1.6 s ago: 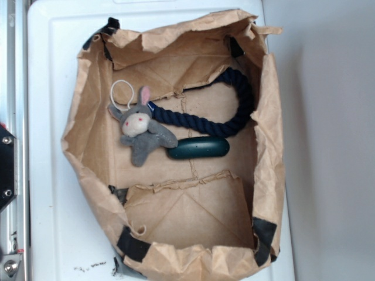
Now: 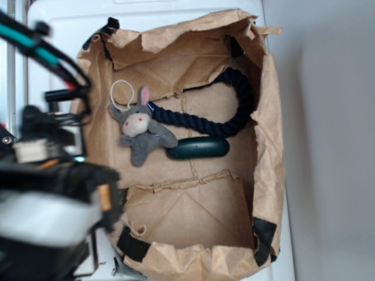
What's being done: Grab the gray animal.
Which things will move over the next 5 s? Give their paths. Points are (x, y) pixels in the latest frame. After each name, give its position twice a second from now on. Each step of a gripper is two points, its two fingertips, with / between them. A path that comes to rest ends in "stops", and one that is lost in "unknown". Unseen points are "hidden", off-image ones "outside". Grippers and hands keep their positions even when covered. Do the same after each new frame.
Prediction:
black robot gripper: (79, 173)/(73, 225) (127, 138)/(122, 193) (150, 133)/(147, 187) (156, 131)/(151, 185) (190, 114)/(185, 167) (183, 105)/(180, 157) (153, 114)/(148, 163) (148, 118)/(140, 165) (149, 108)/(143, 156) (150, 103)/(146, 149) (150, 115)/(147, 149)

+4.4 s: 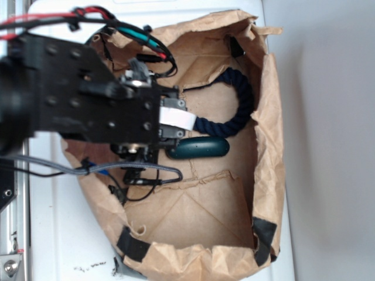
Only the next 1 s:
dark green toy cucumber: (198, 148) (200, 151) (202, 155)
black robot gripper: (149, 101)/(145, 149) (150, 112)/(147, 149) (151, 124)/(149, 149)

